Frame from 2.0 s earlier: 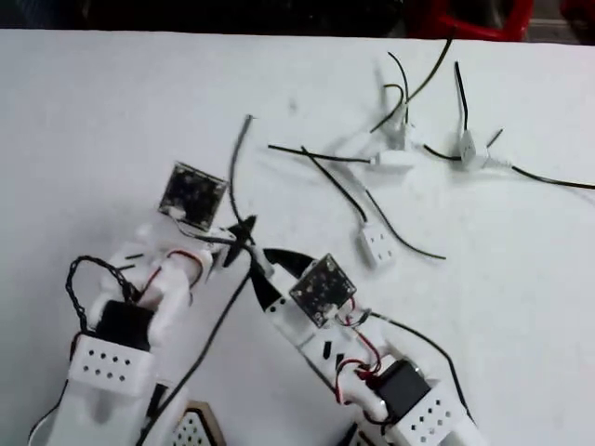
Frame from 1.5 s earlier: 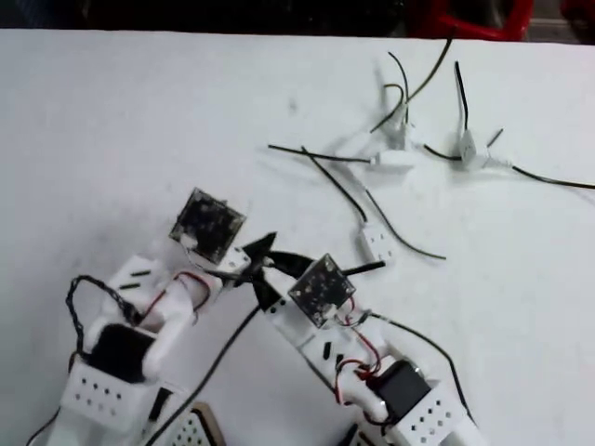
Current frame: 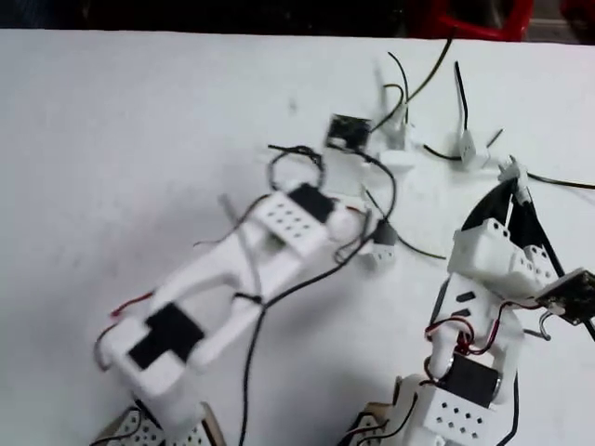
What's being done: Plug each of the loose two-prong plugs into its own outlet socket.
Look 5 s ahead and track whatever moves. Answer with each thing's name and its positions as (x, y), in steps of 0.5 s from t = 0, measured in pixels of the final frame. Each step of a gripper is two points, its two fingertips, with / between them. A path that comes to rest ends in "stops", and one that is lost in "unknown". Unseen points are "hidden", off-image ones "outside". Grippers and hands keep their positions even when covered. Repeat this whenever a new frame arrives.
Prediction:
white two-prong plug with black wire: (522, 190) (522, 190) (523, 190) (514, 189) (491, 186) (468, 183) (422, 193) (358, 220) (304, 244) hidden hidden
white outlet socket with black wire: (374, 239) (358, 236) (342, 234) (324, 237) (306, 248) (287, 259) (280, 264) stops
left gripper: (385, 236)/(364, 223) (361, 244)/(355, 225) (336, 251)/(345, 227) (315, 257)/(330, 231) (298, 262)/(305, 239) (282, 267)/(281, 246) (249, 263)/(243, 249) (191, 246)/(187, 249) (166, 247)/(163, 257) (165, 253)/(162, 262) (165, 253)/(162, 262)
right gripper: (513, 179)/(522, 184) (514, 180)/(522, 184) (515, 180)/(523, 185) (505, 179)/(514, 183) (481, 177)/(490, 180) (457, 174)/(467, 176) (410, 187)/(422, 187) (345, 219)/(358, 215) (291, 249)/(303, 242) (271, 264)/(282, 256) (269, 269)/(281, 260)

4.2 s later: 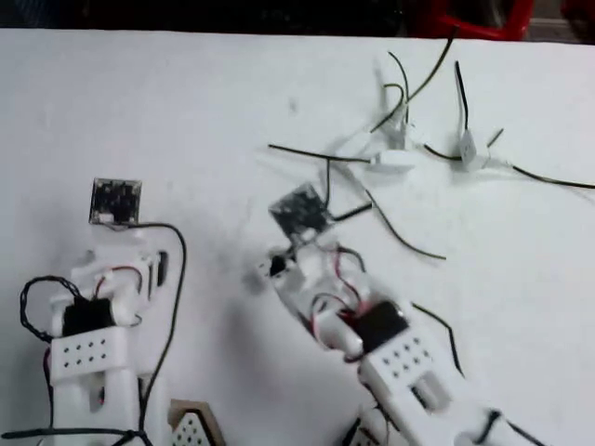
white two-prong plug with black wire: (285, 252) hidden hidden hidden hidden hidden hidden (287, 184) (318, 166) (313, 175) (311, 178)
white outlet socket with black wire: (280, 264) (280, 264) (280, 264) (280, 264) (278, 263) (276, 263) (275, 262) (301, 201) (320, 177) (319, 181) (318, 183)
white plug and socket pair with curved wires: (352, 158) (352, 158) (352, 158) (352, 158) (352, 158) (352, 158) (352, 158) (352, 158) (363, 148) stops
right gripper: (272, 261)/(284, 253) (271, 266)/(282, 257) (269, 270)/(280, 262) (269, 268)/(280, 260) (264, 266)/(275, 257) (259, 267)/(270, 258) (261, 271)/(272, 263) (285, 198)/(297, 190) (313, 168)/(326, 163) (316, 180)/(343, 169) (334, 231)/(374, 214)

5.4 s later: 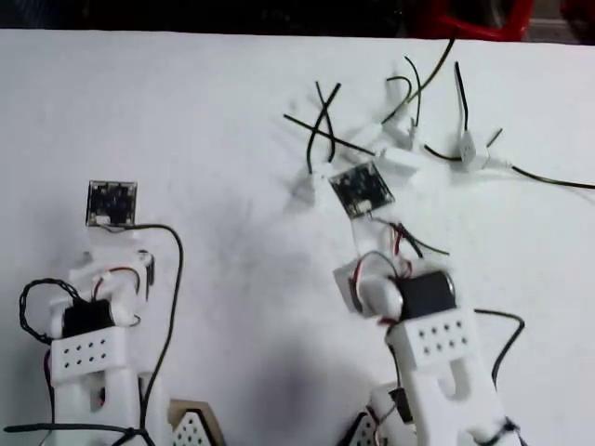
left gripper: (146, 253)/(151, 262) (144, 258)/(149, 263) (149, 269)/(154, 273) (161, 291)/(167, 294) (173, 303)/(179, 306) (177, 308)/(183, 311) stops
right gripper: (346, 268)/(384, 251) (359, 274)/(394, 262) (369, 278)/(397, 270) (367, 290)/(392, 282) (367, 300)/(385, 294) (367, 308)/(379, 303) stops

